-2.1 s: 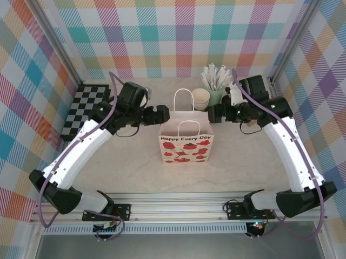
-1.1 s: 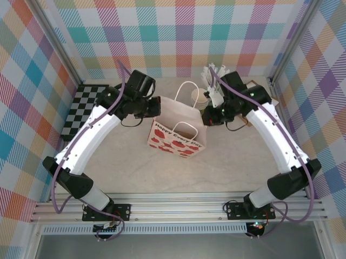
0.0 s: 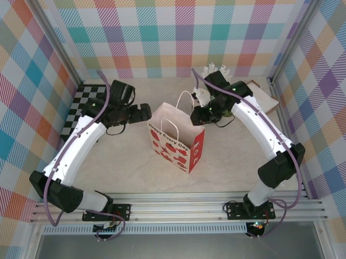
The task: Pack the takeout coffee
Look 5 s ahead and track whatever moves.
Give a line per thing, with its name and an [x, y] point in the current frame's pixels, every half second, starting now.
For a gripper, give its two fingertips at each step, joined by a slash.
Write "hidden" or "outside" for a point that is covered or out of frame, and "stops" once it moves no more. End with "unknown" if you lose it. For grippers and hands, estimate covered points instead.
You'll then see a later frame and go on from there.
red and white paper bag: [176, 138] [172, 134] [168, 127] stops
green coffee cup with black lid: [229, 106] hidden hidden [229, 106] [229, 106] [229, 106] [229, 106] [229, 106] [225, 117] [220, 127] [216, 138]
robot's left gripper: [125, 118]/[146, 114] [117, 116]/[137, 108] [117, 114]/[137, 106] [114, 117]/[133, 108] [109, 120]/[127, 108] [107, 120]/[125, 108] [107, 120]/[125, 108] [106, 120]/[124, 108] [106, 120]/[124, 108] [110, 123]/[128, 111] [113, 122]/[131, 110]
robot's right gripper: [192, 123]/[195, 123] [189, 123]/[190, 123] [182, 117]/[187, 116] [214, 103]/[233, 106] [229, 105]/[245, 112] [227, 100]/[241, 107] [225, 98]/[240, 105] [224, 99]/[238, 106] [227, 102]/[238, 107] [221, 119]/[234, 125] [210, 130]/[223, 135]

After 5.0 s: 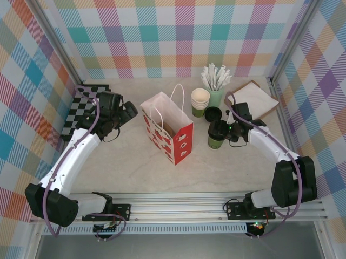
robot's left gripper: [113, 122]/[131, 110] [113, 123]/[131, 111] [109, 123]/[127, 111] [107, 126]/[125, 114] stops
robot's right gripper: [211, 130]/[223, 135] [208, 132]/[224, 137] [209, 129]/[227, 134] [207, 132]/[226, 136] [206, 133]/[225, 138] [206, 135]/[226, 138] stops

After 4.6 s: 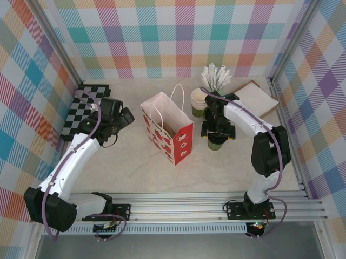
green coffee cup with black lid: [216, 140] [217, 138] [219, 135] [217, 124] [209, 115] [195, 117] [182, 120] [173, 122] [172, 123] [172, 125] [170, 126]
robot's left gripper: [108, 127]/[126, 116] [108, 127]/[126, 116] [112, 125]/[130, 115] [133, 93]/[150, 93] [151, 97]/[156, 98] [158, 97]/[164, 99] [136, 93]/[151, 93] [138, 110]/[154, 105] [143, 117]/[160, 110] [153, 117]/[154, 117] [154, 120]/[155, 120]
robot's right gripper: [207, 137]/[226, 139] [207, 137]/[226, 139] [211, 136]/[226, 137] [215, 125]/[232, 123] [210, 112]/[227, 106] [183, 118]/[198, 109] [174, 121]/[189, 113] [172, 121]/[187, 114] [173, 121]/[188, 113] [168, 127]/[183, 119] [168, 127]/[183, 120]

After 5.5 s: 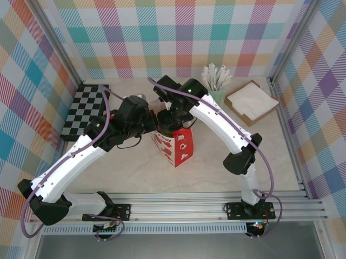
red and white paper bag: [170, 132] [170, 132] [171, 131] [172, 132] [172, 132] [174, 132] stops
robot's left gripper: [155, 120]/[155, 120] [156, 122]/[157, 122] [156, 122]/[156, 122] [147, 123]/[159, 122] [127, 96]/[146, 96] [150, 98]/[160, 102] [154, 100]/[161, 103] [159, 103]/[159, 103] stops
robot's right gripper: [164, 126]/[180, 120] [164, 125]/[180, 119] [163, 123]/[179, 117] [167, 129]/[182, 123] [168, 134]/[183, 127] [173, 136]/[188, 129] [175, 139]/[190, 132] [178, 142]/[192, 134] [174, 144]/[188, 136] stops

